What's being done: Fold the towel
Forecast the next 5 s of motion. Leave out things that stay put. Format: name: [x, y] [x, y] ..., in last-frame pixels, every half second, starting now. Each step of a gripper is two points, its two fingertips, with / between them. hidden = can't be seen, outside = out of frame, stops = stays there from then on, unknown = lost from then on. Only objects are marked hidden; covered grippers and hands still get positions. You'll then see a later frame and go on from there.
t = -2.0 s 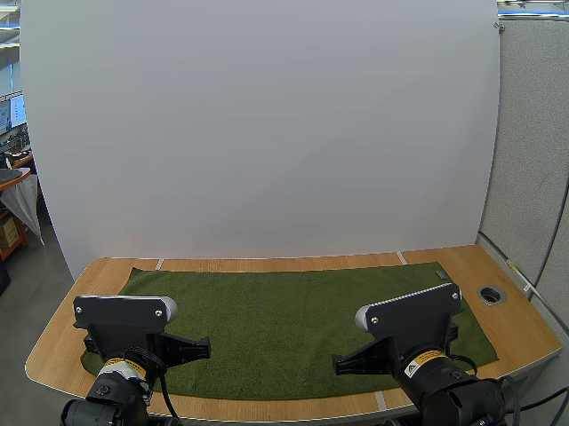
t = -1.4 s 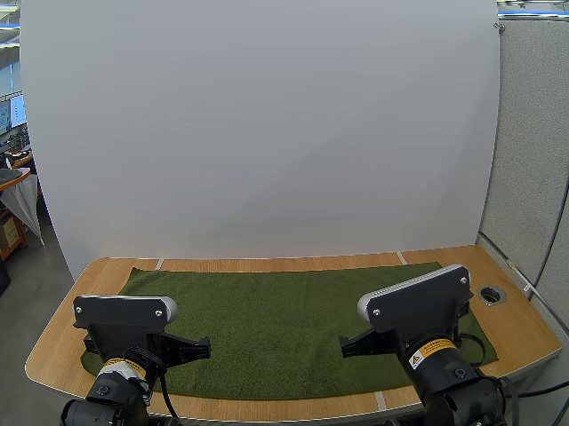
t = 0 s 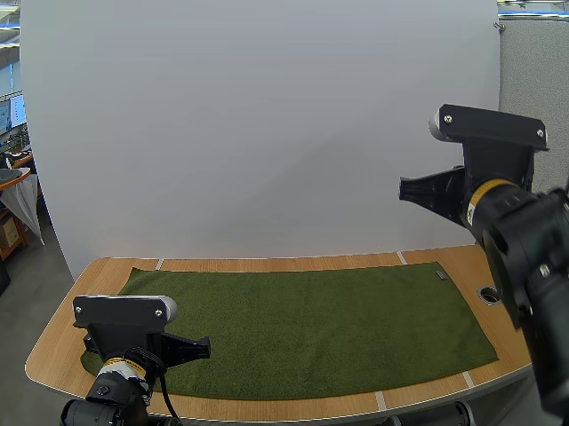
robot's right gripper: [463, 182]/[463, 182] [475, 172]/[475, 172] [461, 170]/[514, 178] [448, 156]/[503, 162] [426, 178]/[475, 175] [412, 173]/[456, 168] [439, 191]/[480, 187] [450, 217]/[488, 214] [445, 230]/[477, 231] [442, 241]/[470, 241] [439, 249]/[464, 249]

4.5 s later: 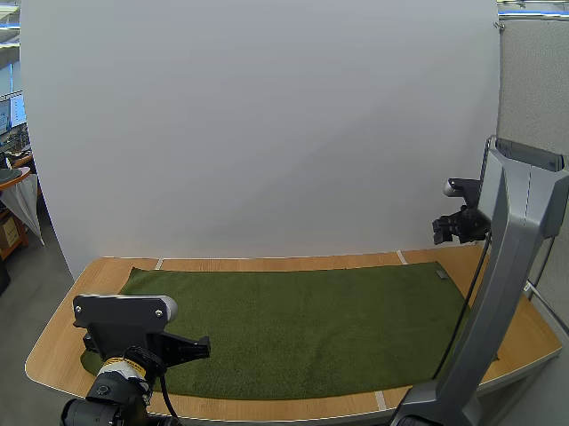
robot's right gripper: [442, 241]/[470, 241] [439, 249]/[464, 249] [437, 257]/[459, 254] [432, 266]/[454, 264] [425, 266]/[446, 264] [423, 267]/[444, 266] [423, 267]/[444, 266] [426, 266]/[442, 265] [429, 265]/[443, 264] [432, 265]/[441, 264] [437, 259]/[439, 258]

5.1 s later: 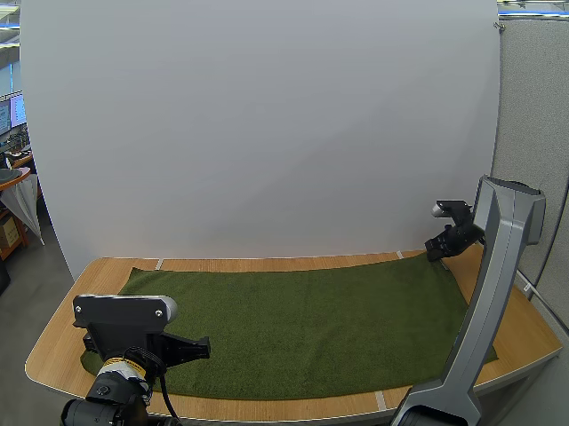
green towel: [291, 330] [291, 329] [293, 328] [274, 330] [255, 332] [236, 334] [224, 333] [211, 332] [200, 331] [195, 330] [191, 331]
robot's right gripper: [437, 259]/[438, 259] [432, 260]/[432, 260] [428, 242]/[429, 242] [355, 251]/[355, 251] [281, 251]/[282, 251] [233, 250]/[233, 250] [202, 240]/[203, 240] [177, 228]/[178, 227] [140, 236]/[141, 235] [142, 239]/[143, 239] [131, 243]/[131, 243]

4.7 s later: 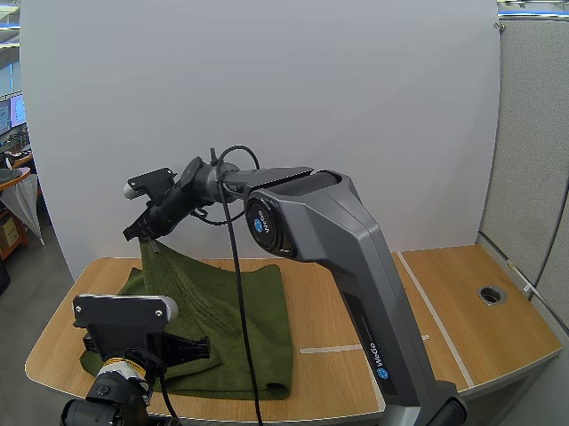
robot's left gripper: [158, 316]/[158, 316] [158, 316]/[158, 316] [158, 316]/[158, 316] [158, 316]/[158, 316] [158, 316]/[158, 316] [158, 316]/[158, 316] [158, 316]/[158, 316] [158, 316]/[158, 316] [158, 316]/[158, 316] [158, 316]/[158, 316] [143, 272]/[143, 272]
robot's right gripper: [139, 237]/[140, 237] [132, 251]/[132, 250] [139, 264]/[140, 264] [134, 265]/[134, 265] [135, 266]/[135, 266] [120, 264]/[145, 251] [106, 233]/[132, 217] [167, 218]/[167, 218] [228, 220]/[228, 220] [260, 249]/[260, 249] [279, 294]/[279, 294]

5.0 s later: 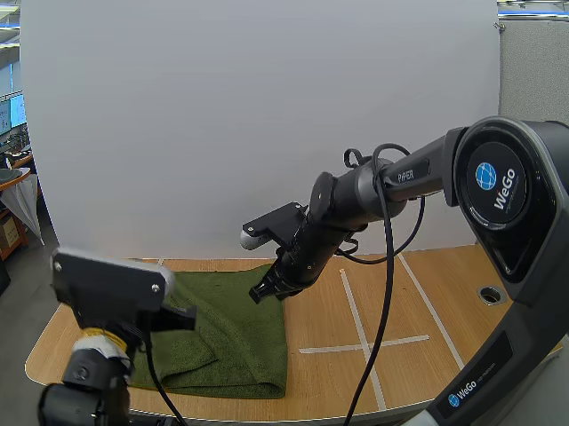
robot's left gripper: [145, 277]/[145, 277] [114, 243]/[114, 243] [129, 289]/[129, 289] [146, 289]/[146, 289] [181, 313]/[204, 326] [188, 333]/[214, 353] [186, 341]/[210, 362] [189, 348]/[211, 367] [203, 337]/[225, 358] [201, 344]/[223, 364] [197, 348]/[214, 363]
robot's right gripper: [278, 293]/[278, 293] [279, 290]/[279, 290] [276, 293]/[276, 293] [291, 289]/[291, 289] [302, 309]/[302, 309] stops

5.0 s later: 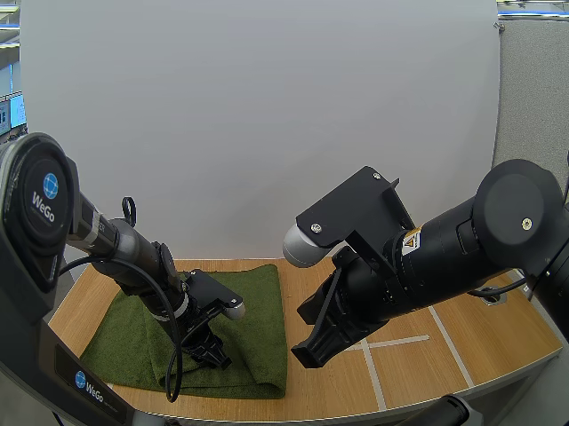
robot's left gripper: [197, 348]/[214, 363] [197, 346]/[214, 361] [202, 349]/[207, 354] [192, 346]/[192, 346] [177, 323]/[177, 323] [142, 311]/[142, 311] [104, 296]/[104, 296] [91, 302]/[92, 303] [85, 307]/[85, 307] [92, 323]/[92, 323] [84, 330]/[85, 330]

